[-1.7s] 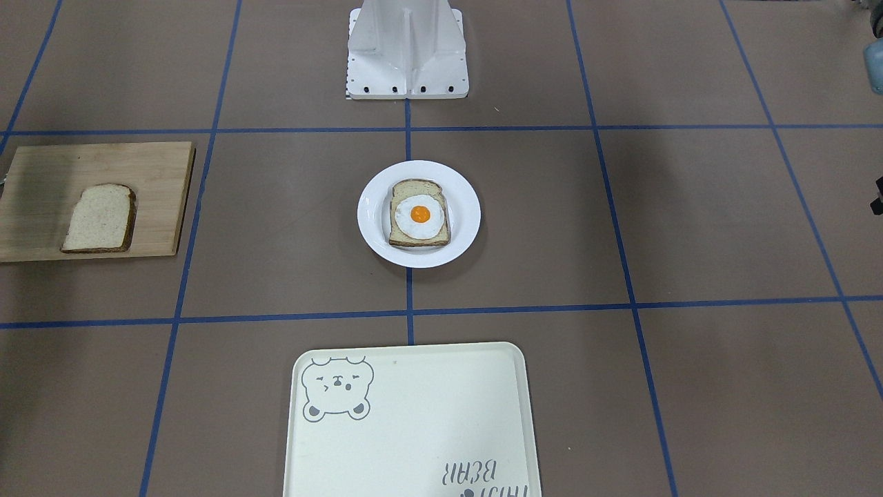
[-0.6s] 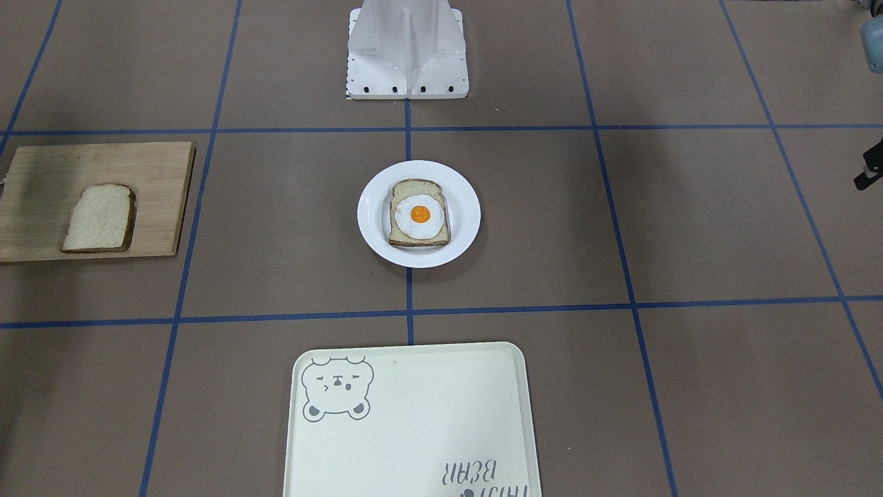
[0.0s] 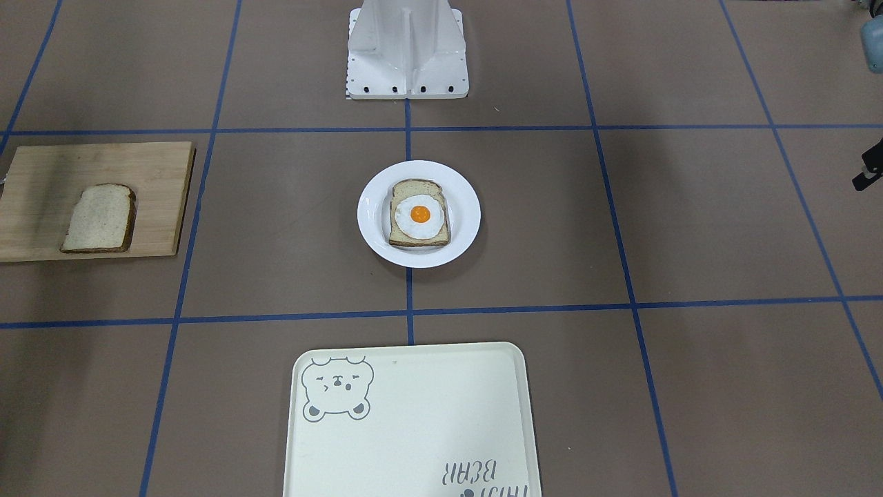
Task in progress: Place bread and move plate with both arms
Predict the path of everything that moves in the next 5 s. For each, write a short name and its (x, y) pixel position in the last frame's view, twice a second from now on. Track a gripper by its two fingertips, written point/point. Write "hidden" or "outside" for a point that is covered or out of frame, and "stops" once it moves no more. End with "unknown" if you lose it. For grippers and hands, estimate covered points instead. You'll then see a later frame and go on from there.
robot's right gripper: outside (50, 225)/(1, 241) (80, 212)/(35, 222) (93, 216)/(51, 222) (92, 217)/(53, 222) (92, 221)/(57, 225) (84, 222)/(75, 223) (87, 213)/(84, 213) (83, 206)/(83, 206) (85, 222)/(75, 224) (91, 224)/(68, 227)

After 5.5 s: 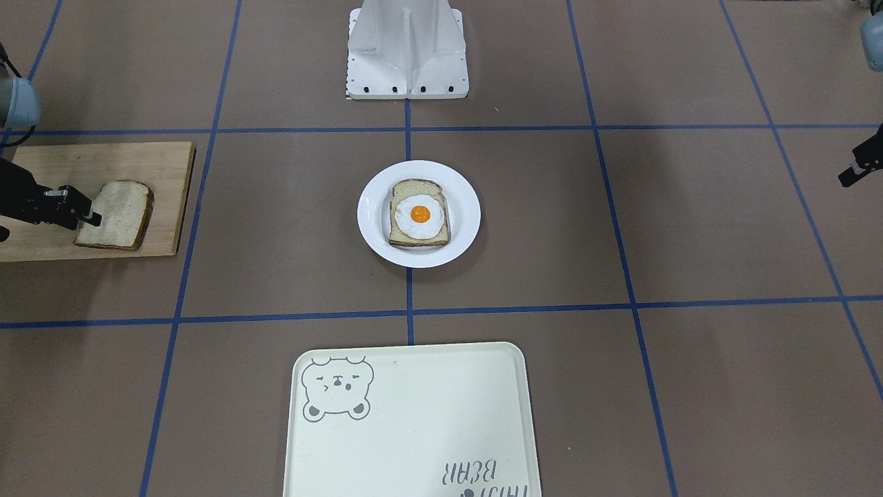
plain bread slice: (116, 215) (118, 215) (120, 214) (140, 212) (166, 209) (212, 205) (337, 197) (383, 192) (426, 188) (423, 194) (419, 199)
robot's right gripper: (99, 222)/(77, 226) (98, 223)/(87, 225) (92, 224)/(91, 224) (93, 217)/(92, 217) (103, 204)/(103, 204) (182, 200)/(182, 200) (317, 193)/(317, 193) (398, 178)/(397, 178) (411, 181)/(411, 181) (410, 192)/(410, 192) (410, 195)/(399, 198)

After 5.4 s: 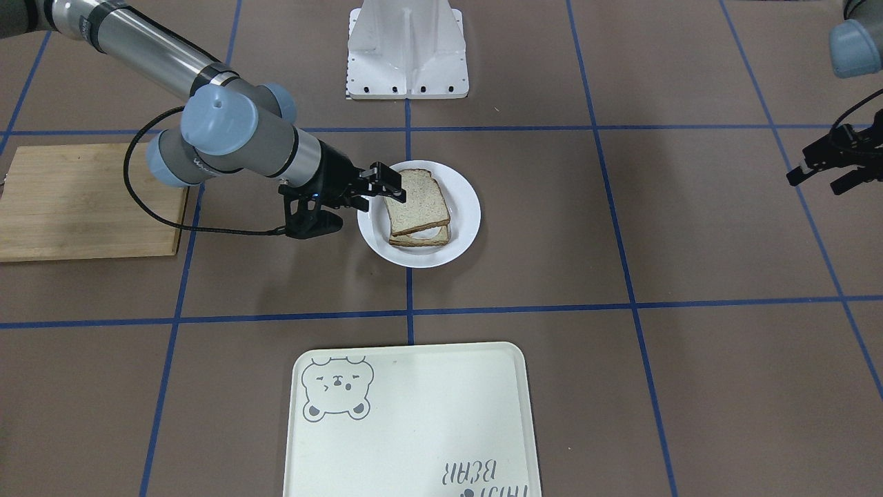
robot's left gripper: (832, 191)/(791, 182) (698, 197)/(661, 190) (561, 197)/(529, 192) (529, 206)/(505, 200) (519, 209)/(498, 205) (508, 209)/(488, 205) (487, 203)/(468, 199) (475, 195)/(460, 192) (470, 193)/(457, 190) (464, 194)/(452, 190) (459, 195)/(448, 192)
robot's right gripper: (402, 198)/(369, 207) (303, 227)/(263, 238) (162, 247)/(121, 263) (63, 261)/(12, 280) outside outside outside outside outside stops

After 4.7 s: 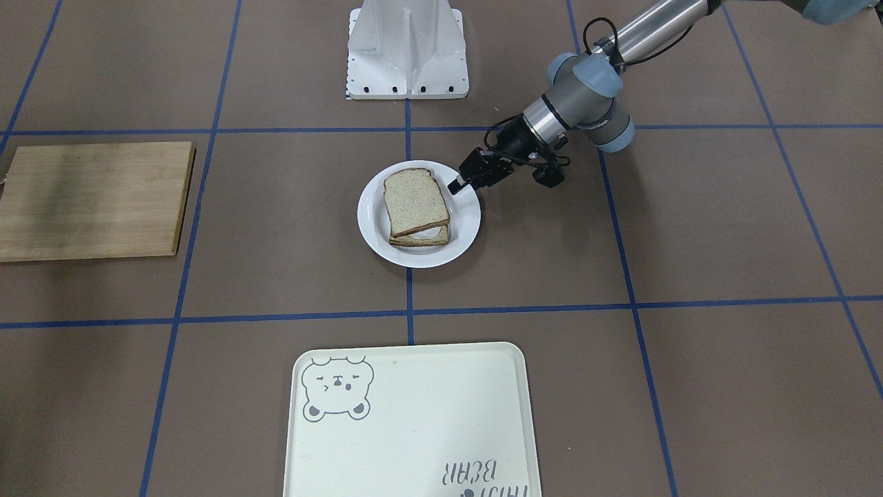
plain bread slice: (417, 203) (414, 202) (412, 201) (404, 205) (387, 217) (386, 296) (393, 373) (388, 415) (372, 422) (359, 428) (353, 428)
white round plate: (419, 214) (418, 213) (416, 213) (408, 217) (392, 230) (394, 306) (405, 379) (402, 418) (385, 424) (372, 428) (366, 428)
bread slice with fried egg: (419, 214) (418, 213) (416, 212) (408, 216) (392, 230) (395, 305) (404, 379) (401, 419) (385, 425) (372, 430) (366, 429)
robot's left gripper: (463, 195)/(450, 191) (459, 195)/(448, 192) (453, 195)/(451, 194) (447, 190)/(446, 189) (429, 204)/(428, 204) (407, 280)/(405, 280) (418, 345)/(417, 346) (420, 360)/(420, 361) (401, 366)/(401, 367) (382, 371)/(382, 372) (380, 372)/(379, 373)

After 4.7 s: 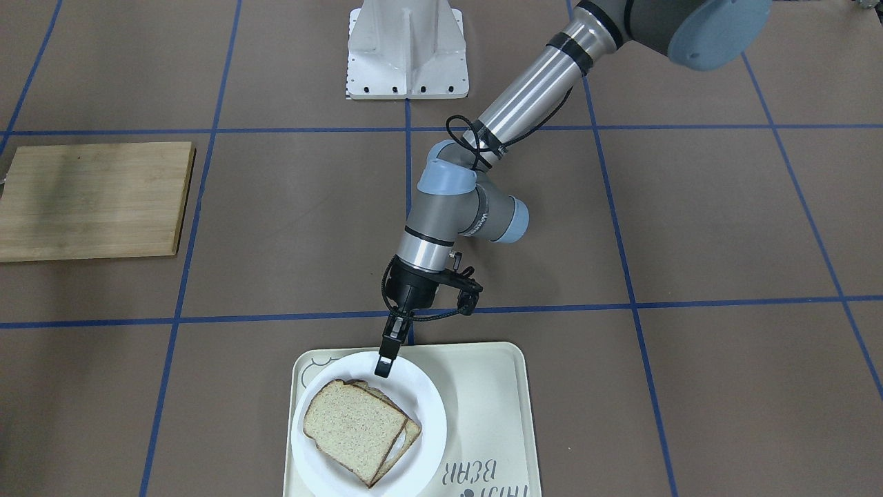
robot's left gripper: (382, 372)/(381, 373) (377, 367)/(374, 372) (415, 296)/(404, 310) (462, 278)/(446, 288) (560, 293)/(538, 295) (652, 296)/(617, 294) (791, 292)/(741, 288) outside/(882, 256) outside outside/(879, 157) outside/(874, 156)
robot's right gripper: outside outside outside (0, 248)/outside outside outside outside outside outside outside outside

